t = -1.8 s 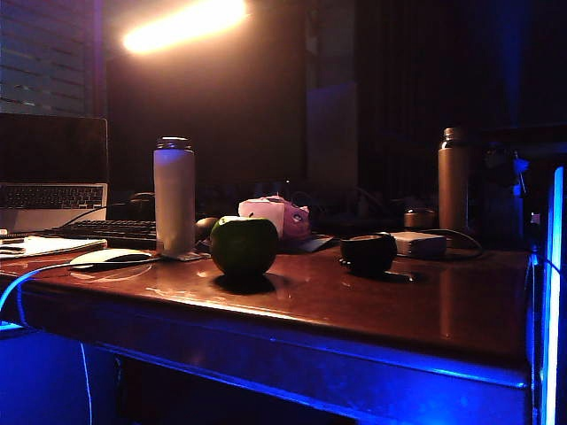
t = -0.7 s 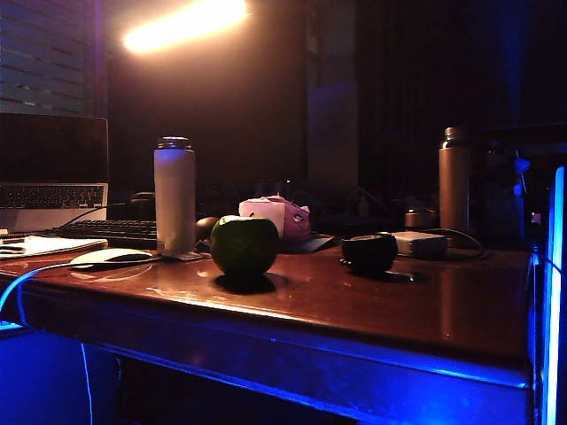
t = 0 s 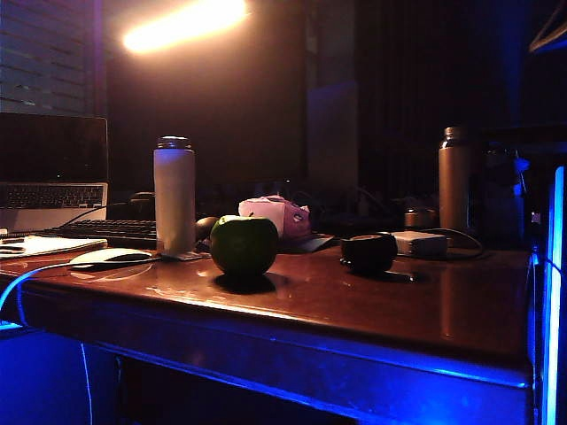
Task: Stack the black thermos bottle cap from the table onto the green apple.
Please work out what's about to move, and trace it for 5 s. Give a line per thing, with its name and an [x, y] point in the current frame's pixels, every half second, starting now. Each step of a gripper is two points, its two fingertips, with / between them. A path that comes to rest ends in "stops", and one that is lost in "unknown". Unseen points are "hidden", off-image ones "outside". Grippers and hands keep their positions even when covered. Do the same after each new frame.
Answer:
robot's right gripper: [545, 44]/[546, 45] [462, 77]/[462, 77] [434, 131]/[435, 131] [375, 173]/[415, 169] [374, 219]/[401, 196] [355, 225]/[380, 206] [362, 256]/[382, 233] [360, 263]/[379, 239] [363, 262]/[380, 243] [364, 262]/[387, 247] [358, 254]/[382, 240]

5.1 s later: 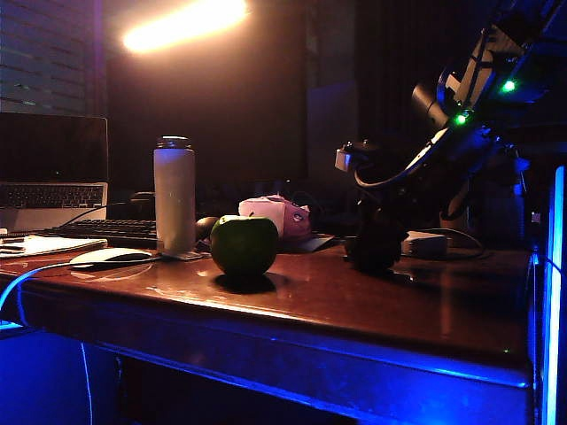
black thermos bottle cap: [371, 253] [370, 250] [339, 200] [300, 150] [269, 151] [242, 171] [244, 184] [246, 195] stops
robot's right gripper: [358, 253]/[380, 240] [357, 251]/[377, 239] [349, 197]/[375, 193] [277, 120]/[305, 121] [250, 129]/[280, 136] [224, 163]/[254, 167] [227, 179]/[258, 178] [229, 193]/[259, 190] [227, 194]/[257, 191] [226, 195]/[259, 192] [223, 197]/[265, 193]

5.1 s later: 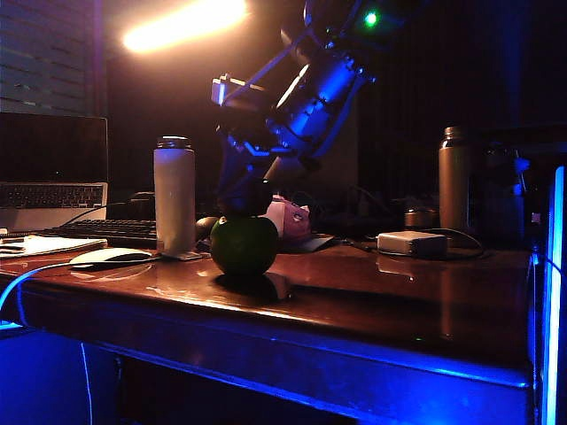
robot's right gripper: [223, 193]/[265, 189] [221, 155]/[264, 155] outside outside outside outside [512, 25]/[513, 25] [555, 129]/[557, 130] outside outside outside

